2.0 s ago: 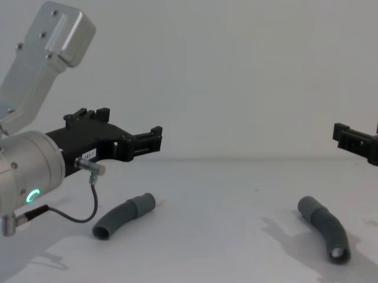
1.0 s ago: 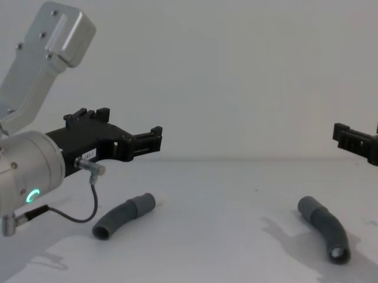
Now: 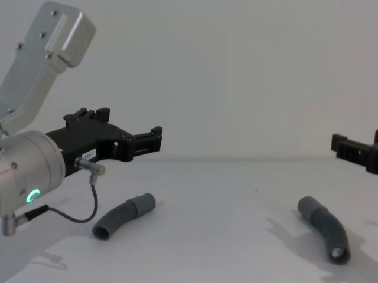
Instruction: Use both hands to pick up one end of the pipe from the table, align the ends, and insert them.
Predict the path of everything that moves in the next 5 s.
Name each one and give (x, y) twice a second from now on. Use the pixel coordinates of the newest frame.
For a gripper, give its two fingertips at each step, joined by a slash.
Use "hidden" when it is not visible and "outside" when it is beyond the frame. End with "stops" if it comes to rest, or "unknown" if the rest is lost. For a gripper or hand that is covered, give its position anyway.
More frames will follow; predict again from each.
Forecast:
gray corrugated pipe with socket end: (327, 226) (327, 226) (326, 227) (325, 227) (324, 228) (324, 229) (323, 230) (317, 230) (315, 228) (309, 201) (299, 159)
robot's right gripper: (334, 140)/(375, 134) (322, 180)/(360, 174) (309, 224)/(345, 218) (300, 236)/(335, 229) (294, 241)/(334, 231) (292, 244)/(336, 232) (297, 244)/(332, 234) (307, 242)/(323, 237) (310, 241)/(321, 238) (305, 205)/(315, 202) (294, 124)/(303, 121)

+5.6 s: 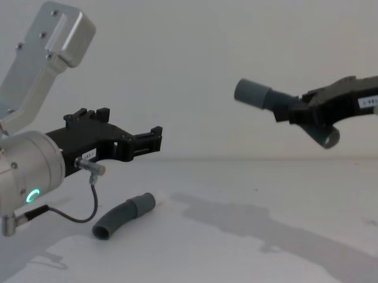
gray corrugated pipe with socket end: (288, 108) (288, 160) (305, 194) (315, 204) (323, 203) (326, 200) (328, 197) stops
robot's left gripper: (108, 112)/(158, 132) (108, 112)/(158, 132) (108, 112)/(158, 132) (108, 112)/(158, 132) (108, 112)/(158, 132) (109, 110)/(158, 130) (117, 98)/(171, 111) (120, 100)/(178, 111) (110, 107)/(163, 120) (107, 123)/(155, 135) (102, 137)/(147, 149)
robot's right gripper: (276, 113)/(283, 107) (278, 169)/(281, 160) (295, 202)/(296, 192) (305, 212)/(305, 201) (314, 211)/(313, 200) (317, 208)/(317, 197) stops

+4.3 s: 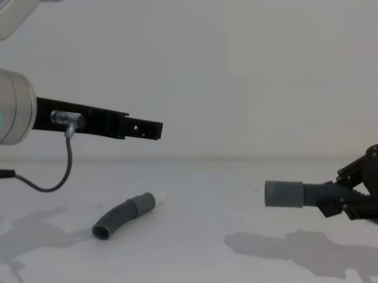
gray corrugated pipe with white connector: (127, 213) (127, 213) (127, 213) (127, 213) (127, 213) (127, 213) (127, 213) (128, 215) (132, 215) (145, 202) (161, 179)
robot's left gripper: (108, 117)/(157, 130) (105, 131)/(151, 143) (99, 149)/(142, 161) (97, 166)/(138, 179) (103, 182)/(143, 196) (107, 195)/(147, 208) (110, 201)/(148, 214) (122, 210)/(143, 217) (128, 215)/(141, 220) (145, 200)/(156, 205) (167, 171)/(176, 176)

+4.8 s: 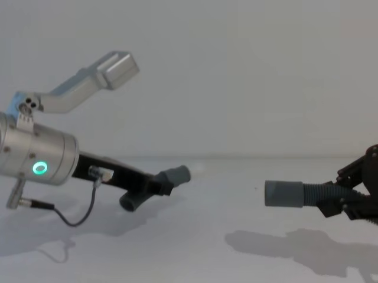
gray corrugated pipe with white connector: (159, 185) (163, 171) (168, 158) (169, 154) (165, 166) (175, 178) (183, 188) (191, 192) (198, 192) (200, 192) (201, 192)
robot's left gripper: (158, 182)/(169, 187) (175, 160)/(183, 166) (179, 150)/(184, 157) (170, 154)/(169, 160) (172, 165)/(169, 172) (183, 177)/(181, 184) (188, 188)/(187, 196) (195, 191)/(194, 200) (201, 191)/(201, 200) (203, 190)/(203, 199) (204, 190)/(204, 199)

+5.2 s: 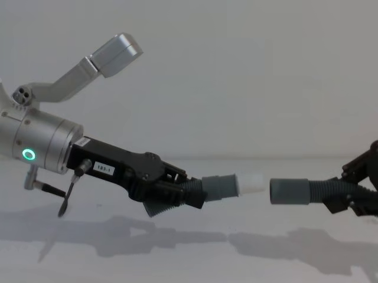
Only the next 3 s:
gray corrugated pipe with socket end: (334, 194) (328, 185) (325, 186) (322, 186) (319, 187) (317, 187) (316, 186)
robot's right gripper: (324, 203)/(323, 191) (318, 193)/(317, 182) (314, 194)/(313, 182) (313, 195)/(311, 184) (311, 196)/(308, 185) (308, 196)/(305, 185) (306, 196)/(304, 184)

